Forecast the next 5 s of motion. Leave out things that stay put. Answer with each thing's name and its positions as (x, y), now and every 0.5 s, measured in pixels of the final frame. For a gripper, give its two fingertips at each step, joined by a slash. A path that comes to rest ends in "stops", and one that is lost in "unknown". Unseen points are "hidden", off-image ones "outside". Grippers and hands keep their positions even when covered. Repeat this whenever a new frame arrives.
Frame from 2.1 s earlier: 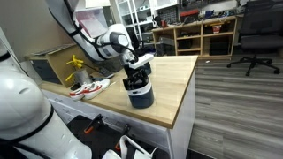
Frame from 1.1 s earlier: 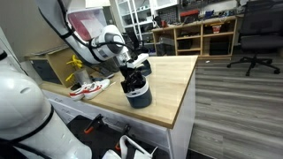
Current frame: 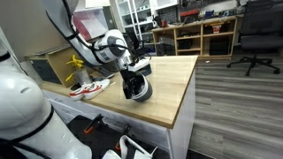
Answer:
dark blue container with white rim: (140, 88) (142, 87) (145, 86) (148, 87) stops
gripper: (139, 98)/(138, 99) (137, 97)/(137, 97) (138, 90)/(138, 90) (140, 85)/(140, 85) (143, 84)/(143, 84) (147, 79)/(144, 81) (150, 78)/(140, 82) (150, 77)/(139, 82) (148, 78)/(139, 83) (148, 83)/(140, 87) (149, 84)/(140, 88)

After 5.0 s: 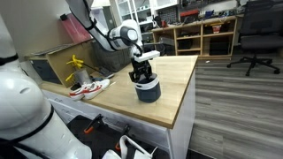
gripper: (149, 84)/(140, 88) (149, 83)/(142, 87) (150, 83)/(144, 86) (151, 82)/(144, 86) (150, 86)/(144, 89) (150, 86)/(144, 90) (150, 87)/(146, 90) (149, 88)/(147, 90) (149, 88)/(147, 90) (149, 86)/(147, 88) (148, 79)/(146, 80)

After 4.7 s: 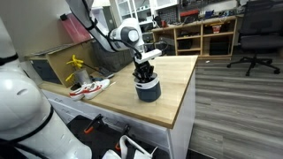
small white bottle: hidden hidden hidden hidden hidden hidden hidden (143, 79) (140, 74) (136, 66) (129, 65)
gripper: (149, 83)/(146, 85) (148, 76)/(145, 78) (147, 83)/(142, 85) (148, 86)/(141, 90) (146, 89)/(143, 91) (146, 89)/(143, 91) (146, 88)/(143, 89) (145, 81)/(142, 82) (143, 72)/(140, 74) (140, 64)/(136, 65) (129, 63)/(125, 64)

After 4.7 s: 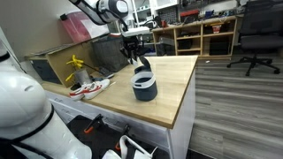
small white bottle: (134, 62) (126, 67) (118, 71) (119, 78) (121, 84) (123, 90) stops
gripper: (136, 63)/(133, 64) (123, 64)/(120, 65) (120, 71)/(117, 72) (123, 80)/(120, 81) (123, 89)/(120, 91) (125, 90)/(121, 92) (133, 81)/(121, 85) (135, 67)/(122, 71) (142, 61)/(129, 65) (147, 57)/(135, 61) (149, 55)/(131, 57)

